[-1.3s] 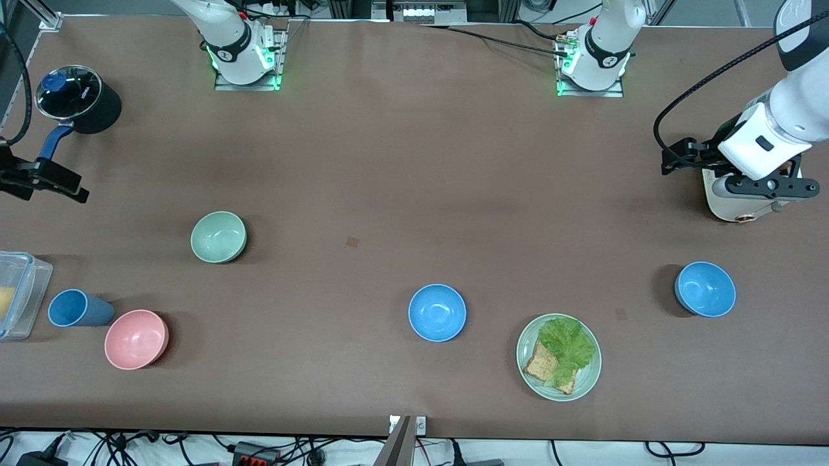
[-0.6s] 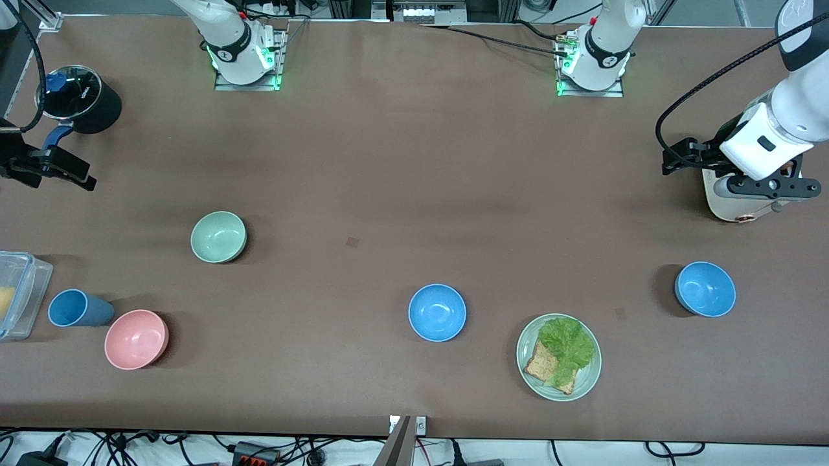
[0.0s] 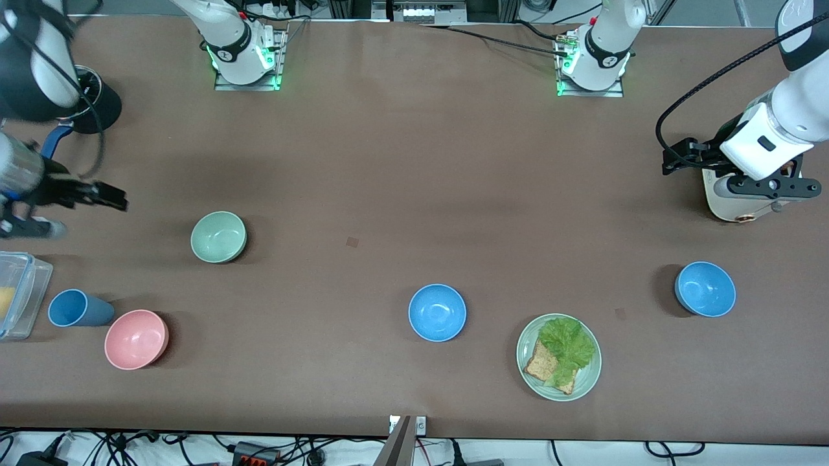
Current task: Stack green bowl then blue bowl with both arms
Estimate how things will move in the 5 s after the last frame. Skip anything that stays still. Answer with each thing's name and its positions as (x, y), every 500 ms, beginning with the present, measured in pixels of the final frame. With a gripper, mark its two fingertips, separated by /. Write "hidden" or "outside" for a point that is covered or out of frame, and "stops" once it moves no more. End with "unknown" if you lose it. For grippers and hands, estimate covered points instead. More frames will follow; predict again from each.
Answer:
green bowl: (218, 237) (218, 237) (218, 237) (218, 237) (250, 240) (293, 241) (382, 224) (410, 219) stops
robot's left gripper: (665, 171)/(714, 173) (665, 170)/(713, 173) (665, 170)/(713, 173) (665, 170)/(714, 173) (665, 170)/(714, 173) (666, 171)/(714, 173) (678, 173)/(725, 174) (685, 202)/(726, 199) (692, 271)/(729, 276) (705, 280)/(740, 292) (722, 283)/(755, 299)
robot's right gripper: (76, 204)/(123, 206) (142, 231)/(182, 231) (168, 236)/(204, 236) (186, 235)/(210, 235) (201, 237)/(203, 237) (267, 244)/(269, 244) (362, 224)/(364, 224) (386, 219)/(388, 219) (372, 225)/(395, 225) (274, 236)/(316, 239) (165, 240)/(209, 246)

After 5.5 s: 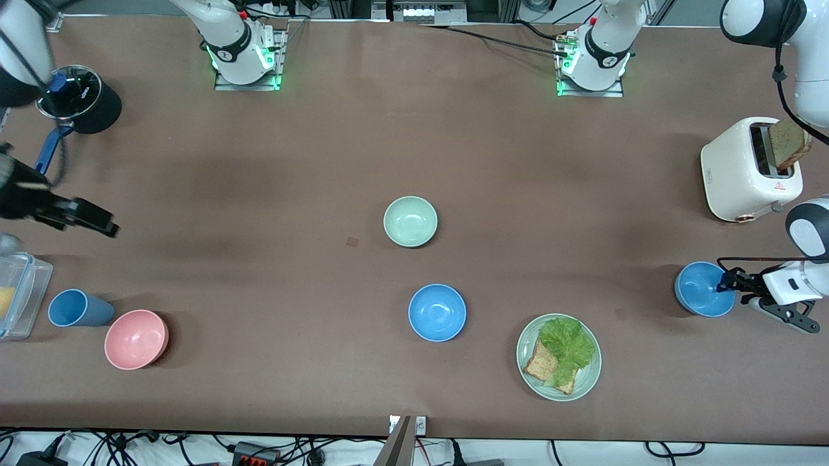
blue bowl: (705, 289) (701, 283) (682, 276) (646, 252) (541, 227) (446, 205) (420, 205) (410, 209) (407, 215) stops
robot's left gripper: (720, 289)/(743, 301) (723, 295)/(727, 297) (702, 291)/(704, 292) (669, 269)/(671, 270) (565, 233)/(567, 234) (467, 203)/(468, 203) (440, 196)/(442, 196) (434, 205)/(435, 204) (426, 206)/(430, 205) (436, 222)/(445, 219) (495, 233)/(508, 229)
robot's right gripper: (69, 225)/(115, 232) (29, 204)/(80, 207) (40, 196)/(90, 199) (49, 174)/(99, 177) stops

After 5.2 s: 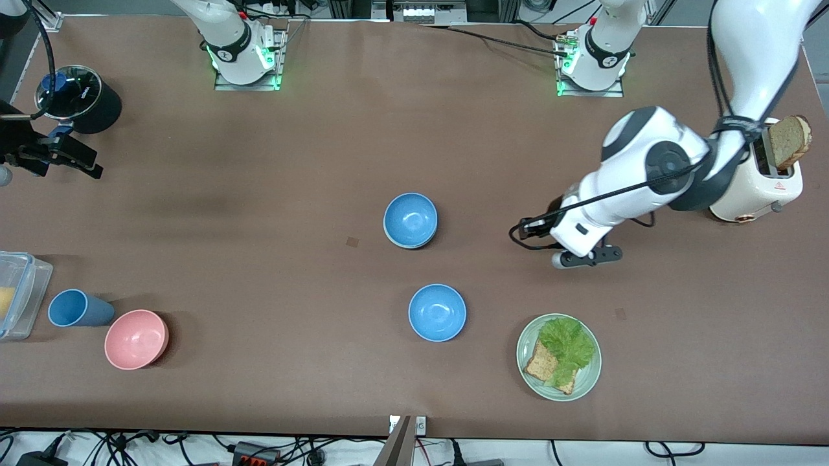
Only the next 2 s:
robot's left gripper: (521, 235)/(538, 233) (579, 236)/(618, 248) (641, 224)/(686, 231) (681, 199)/(731, 202) (666, 189)/(715, 193)

